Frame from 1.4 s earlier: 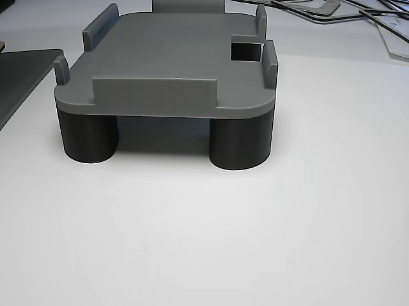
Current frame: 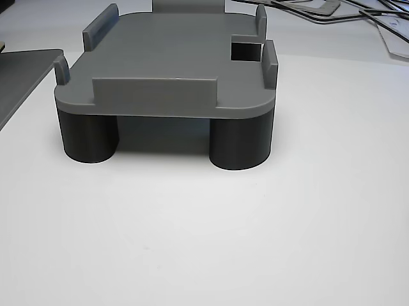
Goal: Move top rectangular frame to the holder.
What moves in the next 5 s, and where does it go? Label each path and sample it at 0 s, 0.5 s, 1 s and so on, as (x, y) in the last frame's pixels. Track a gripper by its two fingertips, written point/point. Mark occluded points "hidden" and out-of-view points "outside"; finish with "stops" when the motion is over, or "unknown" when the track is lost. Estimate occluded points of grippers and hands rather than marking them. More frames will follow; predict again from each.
black rectangular frame with beige tape: (1, 47) (1, 47) hidden hidden hidden hidden hidden (185, 0) (179, 9) (176, 24) (174, 43)
black robot gripper: outside outside outside outside outside outside outside (89, 28)/(106, 26) (81, 38)/(99, 37) (68, 43)/(98, 42) (52, 47)/(101, 45)

